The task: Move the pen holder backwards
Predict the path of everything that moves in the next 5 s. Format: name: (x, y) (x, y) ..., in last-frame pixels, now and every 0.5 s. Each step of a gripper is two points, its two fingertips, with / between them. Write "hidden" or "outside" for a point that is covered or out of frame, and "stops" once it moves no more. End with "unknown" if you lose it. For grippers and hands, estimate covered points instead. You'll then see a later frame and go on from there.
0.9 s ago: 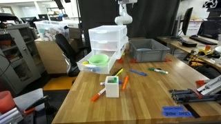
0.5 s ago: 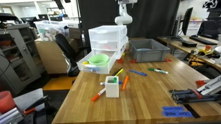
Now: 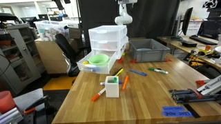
black robot gripper: (61, 9)/(68, 2) (67, 27)/(72, 24) (67, 30)/(71, 27) (67, 32)/(70, 29) (79, 48)/(80, 43) (87, 57)/(87, 51) (95, 64)/(97, 55) (102, 71)/(104, 61) (106, 76)/(108, 66) (111, 81)/(112, 70) (112, 82)/(114, 74)

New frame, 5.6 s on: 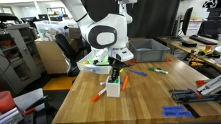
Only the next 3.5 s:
white pen holder: (113, 87) (110, 94) (107, 101) (102, 106) (101, 98) (101, 97) stops
green marker: (115, 85) (110, 91) (106, 97) (99, 103) (98, 95) (98, 94) stops
black robot gripper: (114, 83)/(116, 78) (111, 88)/(115, 85) (108, 94)/(115, 91) (103, 100)/(111, 96) (101, 93)/(110, 94) (92, 85)/(105, 83) (83, 76)/(99, 70) (74, 68)/(94, 58)

